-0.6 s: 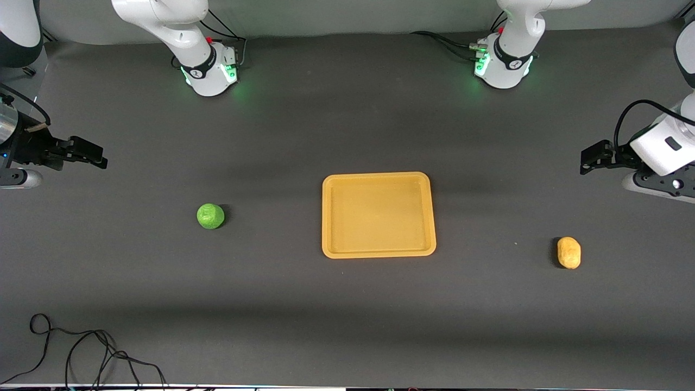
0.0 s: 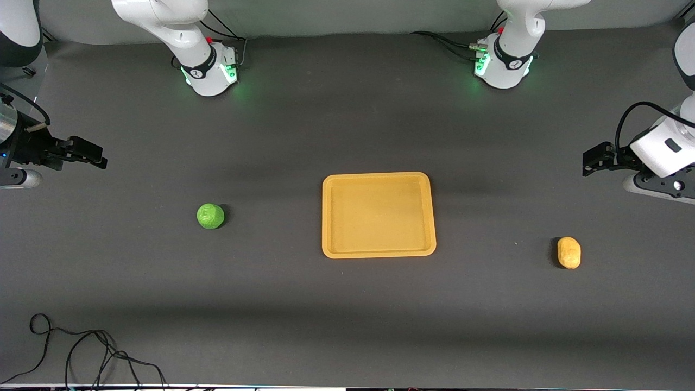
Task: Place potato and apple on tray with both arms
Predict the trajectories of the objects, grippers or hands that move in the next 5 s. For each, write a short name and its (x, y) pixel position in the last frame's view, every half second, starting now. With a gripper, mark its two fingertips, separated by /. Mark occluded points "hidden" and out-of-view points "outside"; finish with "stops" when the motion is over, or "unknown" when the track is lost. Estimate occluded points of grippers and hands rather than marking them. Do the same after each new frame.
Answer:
green apple: (211, 216) (211, 216) (211, 216) (211, 216) (211, 216) (208, 216) (203, 217) (191, 214) (148, 190) (132, 181) (167, 184)
yellow potato: (569, 252) (569, 252) (569, 252) (569, 252) (568, 253) (544, 248) (484, 233) (430, 219) (415, 218) stops
robot's left gripper: (586, 173)/(631, 181) (587, 173)/(632, 181) (586, 180)/(631, 188) (575, 228)/(610, 240) (558, 239)/(586, 250) (554, 249)/(570, 255) (480, 245)/(497, 246) (413, 219)/(430, 218) (408, 215)/(425, 214) (406, 217)/(429, 215) (458, 220)/(489, 218)
robot's right gripper: (64, 166)/(104, 165) (67, 168)/(107, 167) (111, 180)/(149, 175) (143, 201)/(178, 196) (177, 220)/(207, 216) (190, 223)/(218, 220) (196, 221)/(222, 218) (184, 220)/(206, 217) (134, 188)/(161, 185) (125, 186)/(153, 182) (127, 188)/(154, 184)

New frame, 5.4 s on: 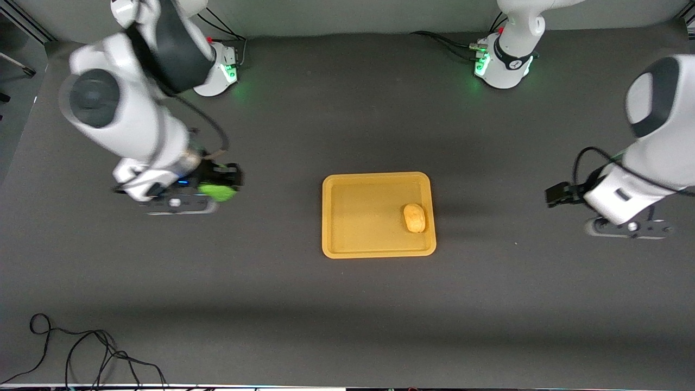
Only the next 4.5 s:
green apple: (218, 186) (338, 185) (370, 208) (370, 218) stops
robot's left gripper: (550, 204)/(592, 206) (601, 176)/(646, 182) (598, 168)/(643, 174) (625, 167)/(670, 170) (614, 167)/(659, 172) (603, 164)/(648, 172) (605, 162)/(652, 171) (607, 160)/(655, 169) (610, 162)/(657, 170) (612, 164)/(661, 171)
robot's right gripper: (204, 188)/(232, 187) (322, 188)/(349, 190) (361, 208)/(383, 210) (362, 218)/(383, 220) (357, 220)/(384, 223) (342, 199)/(376, 204) (271, 169)/(311, 175) (130, 169)/(171, 170) (65, 173)/(106, 174) (61, 168)/(102, 168)

